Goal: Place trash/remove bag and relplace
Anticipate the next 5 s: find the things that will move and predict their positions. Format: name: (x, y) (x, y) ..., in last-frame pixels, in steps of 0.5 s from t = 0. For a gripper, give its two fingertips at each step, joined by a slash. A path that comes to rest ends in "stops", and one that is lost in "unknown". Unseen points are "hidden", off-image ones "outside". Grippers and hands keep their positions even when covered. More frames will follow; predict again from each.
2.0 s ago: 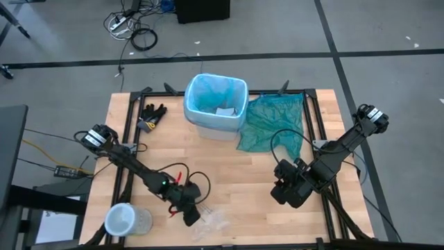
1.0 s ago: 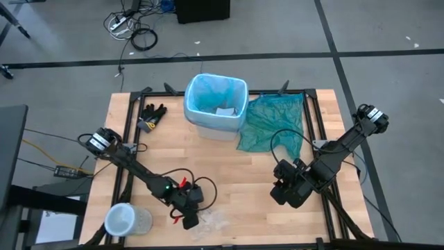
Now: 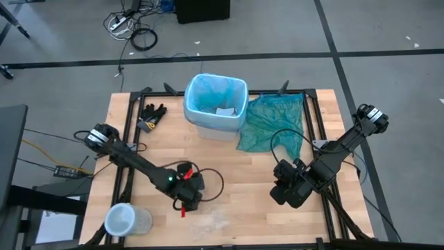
small clear plastic wrapper: (202, 204) (204, 155) (207, 106) (210, 103) (220, 111) stops
crumpled clear plastic scrap: (218, 219) (218, 219) (218, 219) (218, 219) (218, 219) (218, 219) (218, 219) (218, 220) (219, 220) (228, 207) (230, 144)
robot's left gripper: (196, 187)/(196, 187) (206, 158)/(206, 158) (205, 96)/(205, 96) (207, 93)/(208, 97) (206, 162)/(203, 168) (204, 208)/(201, 214) (211, 206)/(209, 212) (211, 204)/(210, 210) (214, 206)/(214, 206) (223, 188)/(223, 188) (226, 135)/(226, 135)
robot's right gripper: (275, 184)/(277, 180) (271, 179)/(273, 176) (269, 176)/(271, 173) (268, 176)/(270, 173) (264, 181)/(266, 179) (261, 186)/(263, 183) (261, 186)/(263, 183) (263, 189)/(264, 186) (262, 189)/(264, 186) (261, 187)/(263, 184) (260, 185)/(261, 182)

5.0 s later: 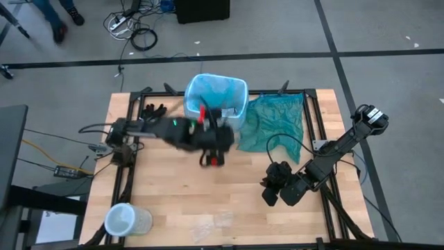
crumpled clear plastic scrap: (230, 144) (216, 99) (221, 106) (223, 112) stops
small clear plastic pouch: (223, 219) (223, 219) (223, 219) (223, 219) (223, 219) (223, 220) (220, 221) (216, 222) (219, 195) (237, 129) (231, 121)
robot's left gripper: (226, 135)/(226, 135) (212, 96)/(212, 96) (214, 96)/(215, 101) (200, 125)/(199, 132) (182, 127)/(182, 135) (182, 129)/(182, 137) (183, 130)/(182, 138) (183, 129)/(182, 137) (180, 125)/(179, 133) stops
robot's right gripper: (260, 185)/(261, 182) (259, 185)/(261, 182) (258, 184)/(260, 181) (247, 192)/(248, 188) (225, 207)/(225, 203) (225, 220)/(223, 214) (225, 224)/(221, 213) (228, 212)/(228, 211) (230, 190)/(230, 190) (235, 123)/(235, 123) (231, 97)/(231, 97)

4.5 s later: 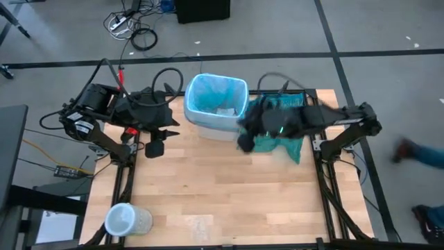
small clear plastic pouch: (237, 129) (231, 121) (226, 112) stops
large clear plastic wrapper: (201, 227) (201, 227) (201, 227) (201, 227) (201, 227) (200, 227) (200, 227) (199, 228) (207, 204) (216, 154) (219, 103)
robot's left gripper: (179, 125)/(179, 133) (182, 125)/(182, 133) (184, 129)/(183, 138) (194, 179)/(192, 188) (195, 208)/(193, 215) (199, 213)/(197, 220) (197, 223)/(195, 230) (196, 224)/(196, 225) (203, 199)/(203, 200) (218, 151)/(218, 151) (214, 91)/(214, 91)
robot's right gripper: (235, 123)/(235, 123) (231, 97)/(231, 97) (223, 103)/(227, 95) (246, 110)/(249, 98) (269, 123)/(272, 111) (273, 125)/(275, 113) (276, 125)/(277, 114) (276, 125)/(277, 115) (276, 125)/(277, 115) (283, 125)/(284, 116) (283, 125)/(284, 117)

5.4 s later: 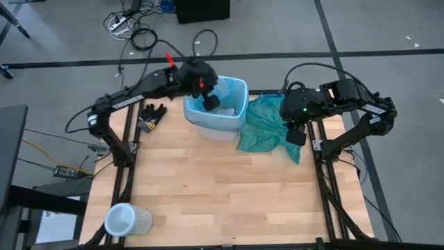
robot's left gripper: (216, 84)/(216, 84) (219, 90)/(220, 94) (186, 73)/(189, 77) (176, 101)/(179, 103) (185, 123)/(186, 122) (185, 126)/(186, 125) (192, 128)/(193, 127) (192, 124)/(193, 123) (192, 125)/(193, 124) (191, 124)/(192, 123) (191, 122)/(192, 121)
robot's right gripper: (283, 125)/(284, 117) (284, 133)/(284, 125) (289, 127)/(291, 120) (288, 129)/(290, 122) (284, 133)/(286, 126) stops

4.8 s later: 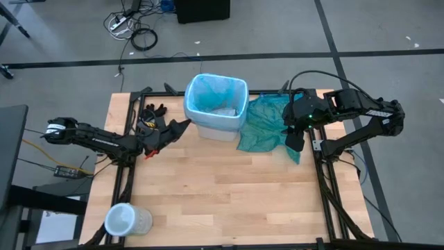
robot's left gripper: (191, 122)/(192, 121) (192, 123)/(192, 122) (196, 126)/(196, 126) (194, 128)/(194, 128) (195, 121)/(195, 121) (204, 165)/(204, 165) (187, 154)/(187, 155) (186, 134)/(186, 138) (191, 130)/(190, 134) stops
robot's right gripper: (281, 132)/(283, 125) (281, 132)/(283, 126) (280, 131)/(282, 126) (279, 129)/(281, 124) (277, 128)/(278, 123) (278, 142)/(279, 136) (274, 143)/(275, 136) (273, 141)/(275, 131) stops

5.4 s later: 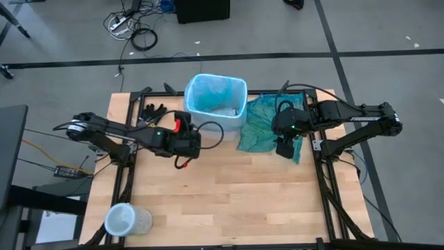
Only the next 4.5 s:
robot's left gripper: (193, 125)/(193, 127) (197, 129)/(197, 130) (192, 121)/(192, 121) (190, 141)/(190, 142) (191, 139)/(190, 143) (193, 128)/(192, 133) (194, 131)/(194, 136) (193, 123)/(193, 128) (195, 129)/(195, 129) (196, 119)/(196, 119)

